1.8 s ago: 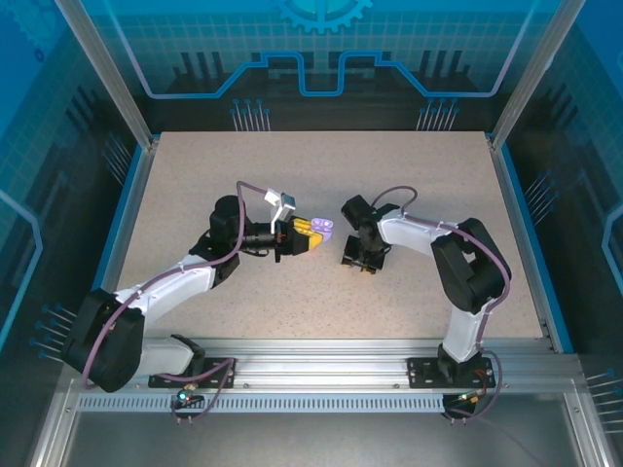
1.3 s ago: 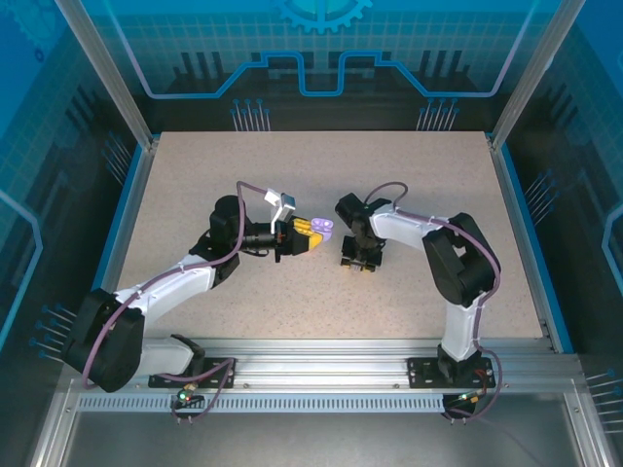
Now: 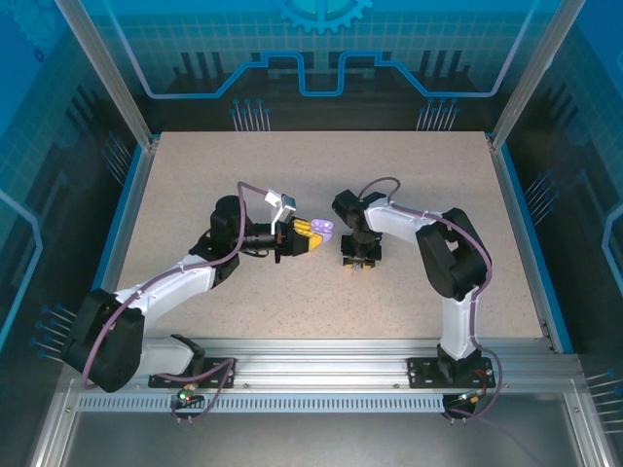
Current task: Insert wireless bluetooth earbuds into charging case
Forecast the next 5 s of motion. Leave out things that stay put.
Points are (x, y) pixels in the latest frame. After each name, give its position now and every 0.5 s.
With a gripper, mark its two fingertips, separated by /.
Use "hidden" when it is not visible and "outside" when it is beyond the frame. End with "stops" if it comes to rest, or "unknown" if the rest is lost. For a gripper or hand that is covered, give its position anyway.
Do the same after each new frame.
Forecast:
robot's right gripper: (356, 264)/(366, 266) (356, 262)/(367, 263) (356, 260)/(368, 262) (356, 261)/(366, 262) (357, 261)/(364, 261) (366, 256)/(372, 257) (364, 256)/(372, 258) (364, 257)/(373, 259) (364, 258)/(370, 258) (370, 253)/(375, 254) (368, 253)/(373, 254)

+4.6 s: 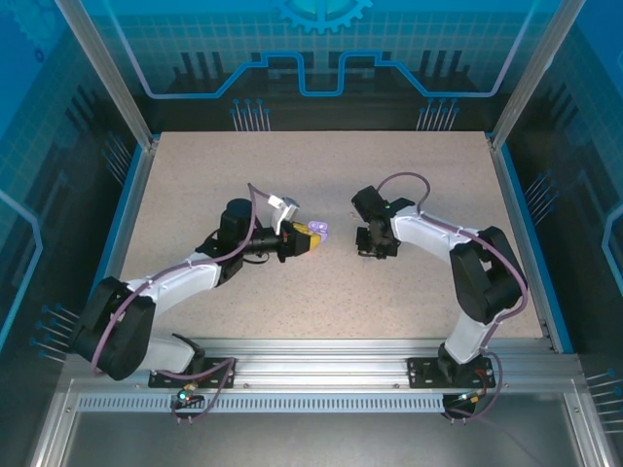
purple earbud charging case: (317, 232) (317, 234) (317, 235) (316, 235) (318, 239) (320, 243) (320, 243) (320, 242) (321, 244) (323, 248) (325, 252)
robot's left gripper: (315, 230)/(317, 233) (315, 233)/(317, 236) (315, 233)/(317, 236) (314, 235)/(317, 237) (315, 236)/(317, 238) (318, 243)/(321, 245) (318, 242)/(320, 244) (318, 242)/(320, 244) (318, 241)/(320, 243) (318, 242)/(320, 244) (324, 252)/(326, 254)
robot's right gripper: (371, 252)/(376, 253) (367, 258)/(373, 259) (365, 261)/(372, 262) (366, 261)/(370, 261) (371, 259)/(374, 260) (370, 261)/(374, 262) (367, 264)/(379, 265) (367, 264)/(375, 265) (370, 264)/(374, 264) (372, 260)/(376, 261) (368, 256)/(371, 256)

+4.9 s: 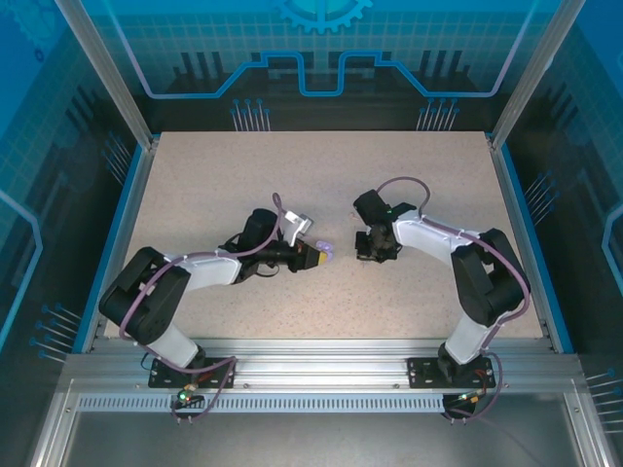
purple earbud charging case: (324, 251) (330, 256) (336, 251) (341, 250) (342, 250) (343, 251) (343, 251) (343, 250) (342, 250) (335, 246) (313, 233)
purple wireless earbud: (364, 262) (356, 254) (347, 248) (345, 246) (344, 245) (344, 246) (343, 246) (342, 247) hidden hidden hidden
robot's left gripper: (322, 251)/(324, 253) (329, 257)/(331, 259) (334, 251)/(337, 253) (339, 248)/(341, 250) (340, 249)/(342, 252) (341, 250)/(343, 252) (341, 250)/(343, 252) (341, 248)/(343, 251) (341, 248)/(343, 250) (341, 243)/(343, 246) (329, 234)/(331, 237)
robot's right gripper: (369, 257)/(372, 257) (362, 250)/(365, 250) (352, 243)/(355, 243) (349, 238)/(352, 239) (349, 237)/(352, 238) (348, 238)/(351, 239) (347, 239)/(350, 239) (345, 240)/(349, 241) (344, 244)/(347, 244) (334, 239)/(346, 240) (346, 225)/(363, 225)

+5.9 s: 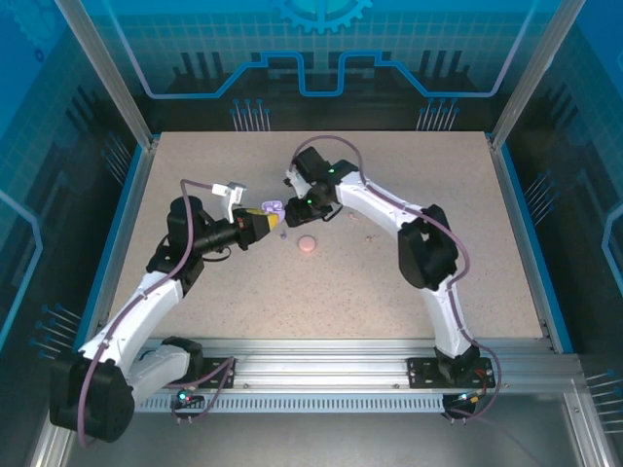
purple earbud charging case: (273, 211) (268, 213) (267, 213) (267, 213) (267, 213) (267, 213) (271, 214) (282, 219) (289, 221) stops
purple wireless earbud: (283, 234) (283, 234) hidden hidden hidden hidden hidden hidden hidden hidden (350, 265)
robot's left gripper: (271, 211)/(273, 213) (264, 213)/(267, 215) (264, 214)/(266, 216) (264, 214)/(266, 216) (264, 214)/(266, 216) (264, 214)/(266, 216) (265, 214)/(268, 216) (283, 220)/(285, 222) stops
robot's right gripper: (294, 221)/(307, 218) (281, 233)/(291, 229) (283, 236)/(294, 232) (285, 237)/(294, 233) (289, 234)/(293, 233) (303, 221)/(306, 220) (340, 235)/(344, 234) (359, 263)/(363, 262) (351, 267)/(357, 264) (346, 267)/(360, 262) (351, 252)/(356, 251)

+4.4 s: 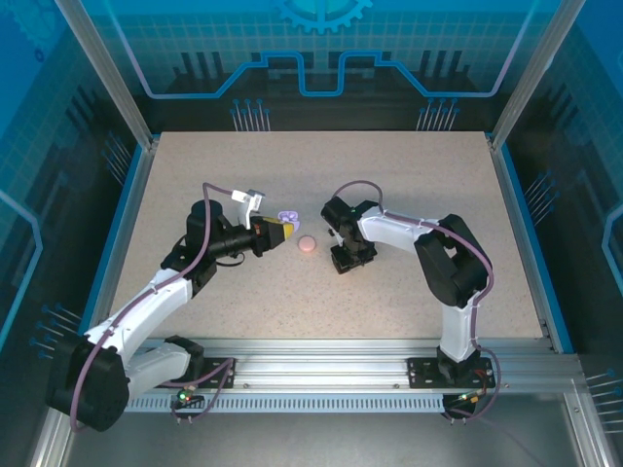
robot's right gripper: (347, 268)/(361, 263) (350, 255)/(356, 253) (353, 256)/(357, 255) (348, 261)/(352, 259) (339, 266)/(345, 263) (345, 270)/(355, 267) (347, 276)/(359, 275) (344, 273)/(358, 273) (343, 271)/(357, 270) (343, 262)/(354, 260) (344, 262)/(354, 260)

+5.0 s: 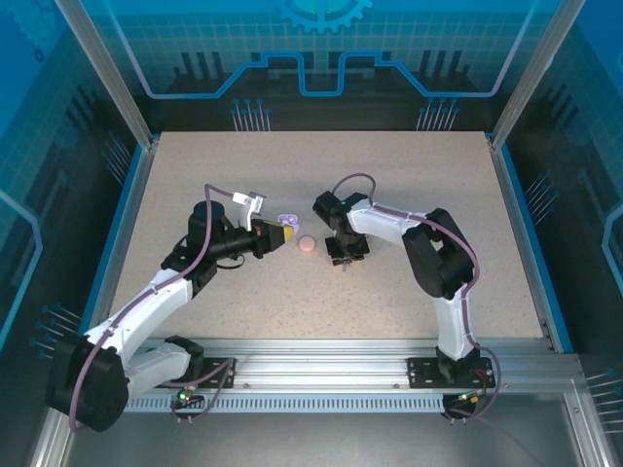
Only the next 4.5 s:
purple earbud charging case: (288, 224) (288, 224) (288, 224) (288, 224) (288, 224) (288, 224) (294, 230) (303, 239) (312, 240) (320, 232)
robot's left gripper: (286, 224)/(289, 226) (286, 224)/(289, 226) (286, 225)/(289, 226) (286, 225)/(289, 226) (286, 224)/(289, 226) (286, 224)/(289, 226) (292, 230)/(295, 231) (301, 238)/(304, 239) (311, 241)/(314, 241) (319, 230)/(321, 231)
robot's right gripper: (344, 262)/(354, 260) (345, 265)/(356, 263) (346, 266)/(353, 264) (346, 268)/(356, 266) (347, 267)/(353, 266) (349, 267)/(353, 267) (351, 266)/(355, 267) (363, 262)/(366, 263) (358, 243)/(361, 244) (355, 223)/(357, 224)

